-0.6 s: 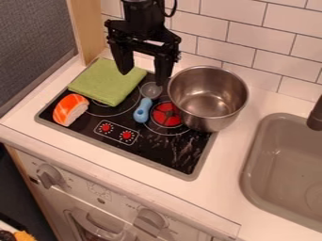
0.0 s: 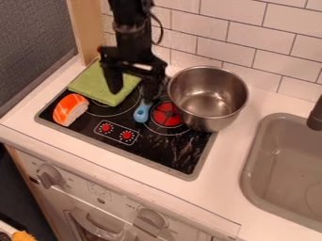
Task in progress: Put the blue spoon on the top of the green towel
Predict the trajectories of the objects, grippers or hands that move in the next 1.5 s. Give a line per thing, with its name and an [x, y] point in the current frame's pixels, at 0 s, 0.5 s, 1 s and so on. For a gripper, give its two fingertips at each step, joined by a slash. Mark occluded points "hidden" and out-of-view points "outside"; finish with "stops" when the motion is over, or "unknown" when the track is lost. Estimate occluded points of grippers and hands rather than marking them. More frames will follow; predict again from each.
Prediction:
blue-handled spoon: [146, 102] [145, 102] [142, 101] [131, 76]
black robot gripper: [115, 93]/[149, 103] [118, 108]/[145, 117] [127, 116]/[145, 121] [118, 92]/[134, 97]

